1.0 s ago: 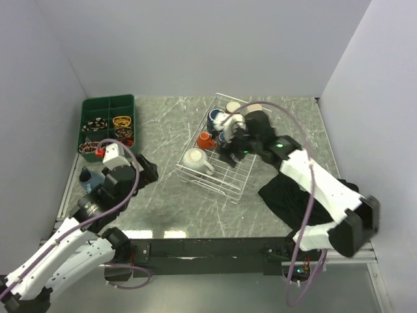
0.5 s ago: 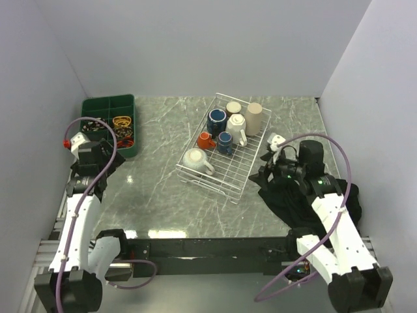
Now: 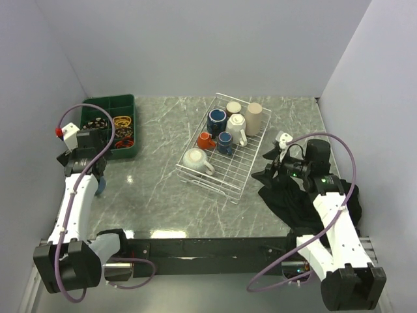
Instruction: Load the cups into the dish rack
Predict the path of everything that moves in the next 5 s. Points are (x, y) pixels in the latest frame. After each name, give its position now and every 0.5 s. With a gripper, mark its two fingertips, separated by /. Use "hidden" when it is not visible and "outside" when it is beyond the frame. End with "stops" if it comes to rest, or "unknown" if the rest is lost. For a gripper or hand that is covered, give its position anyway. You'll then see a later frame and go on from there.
large light blue mug: (95, 185) (95, 185) (95, 185) (97, 186) (100, 185) (120, 183) (145, 164) (169, 139) (189, 114) (206, 104) (211, 104)
robot's left gripper: (79, 170)/(98, 155) (76, 173)/(95, 160) (87, 173)/(99, 164) (93, 175)/(97, 171) (104, 172)/(105, 172) (125, 172)/(125, 172) (144, 158)/(144, 158) (165, 134)/(164, 134) (183, 108)/(183, 108) (201, 100)/(201, 100) (204, 100)/(204, 100)
robot's right gripper: (252, 174)/(262, 156) (267, 170)/(281, 156) (269, 172)/(283, 158) (268, 173)/(281, 159) (267, 175)/(280, 159) (267, 176)/(280, 159) (262, 179)/(272, 161) (226, 173)/(227, 149) (197, 152)/(203, 145) (207, 129)/(206, 136) (209, 124)/(208, 126)

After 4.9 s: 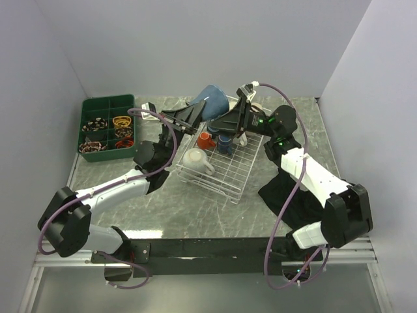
large light blue mug: (210, 104) (211, 104) (214, 105) (232, 111) (230, 137) (226, 149) (226, 152) (224, 153) (222, 156) stops
robot's left gripper: (204, 101)/(204, 100) (204, 101)/(204, 101) (209, 105)/(206, 102) (198, 134)/(192, 128) (146, 163)/(149, 161) (138, 182)/(147, 178) (138, 182)/(148, 179) (143, 183)/(154, 179) (146, 181)/(158, 178) (146, 181)/(158, 178) (148, 167)/(167, 165)
robot's right gripper: (209, 123)/(207, 127) (209, 121)/(207, 125) (213, 122)/(212, 124) (232, 129)/(232, 130) (234, 154)/(235, 152) (233, 162)/(233, 159) (235, 163)/(236, 160) (236, 164)/(237, 161) (234, 166)/(235, 163) (234, 168)/(237, 158) (252, 140)/(269, 121)

